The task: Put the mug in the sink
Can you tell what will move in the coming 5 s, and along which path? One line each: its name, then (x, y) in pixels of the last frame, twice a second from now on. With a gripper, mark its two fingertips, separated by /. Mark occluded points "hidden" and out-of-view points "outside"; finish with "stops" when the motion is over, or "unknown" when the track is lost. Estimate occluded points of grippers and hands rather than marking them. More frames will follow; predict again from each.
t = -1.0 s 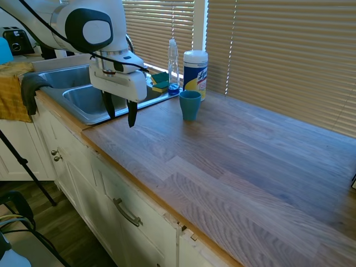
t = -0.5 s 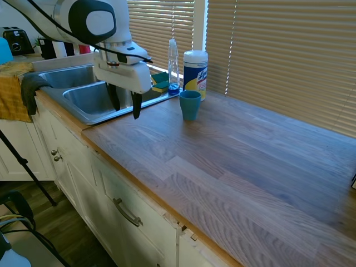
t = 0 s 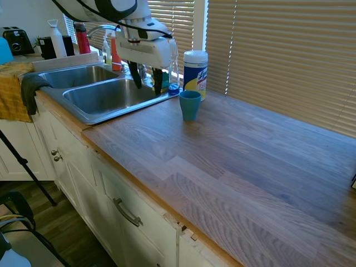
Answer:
teal mug: (190, 105) (190, 105) (190, 105) (190, 105) (190, 105) (189, 105) (189, 105) (185, 97) (158, 79) (129, 85) (126, 101)
robot gripper: (140, 88)/(158, 95) (158, 80)/(175, 86) (171, 86)/(186, 92) (174, 99)/(191, 105) (175, 102)/(189, 107) (177, 106)/(186, 109) (180, 107)/(182, 108) (175, 98)/(178, 99) (148, 79)/(151, 80) (121, 86)/(124, 87) (118, 102)/(121, 103)

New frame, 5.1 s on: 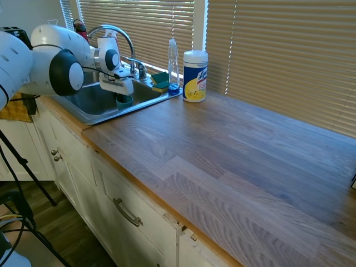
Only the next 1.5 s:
teal mug: (125, 105) (124, 113) hidden hidden
robot gripper: (117, 106)/(120, 107) (117, 115)/(120, 116) (115, 118)/(119, 119) (111, 117)/(123, 121)

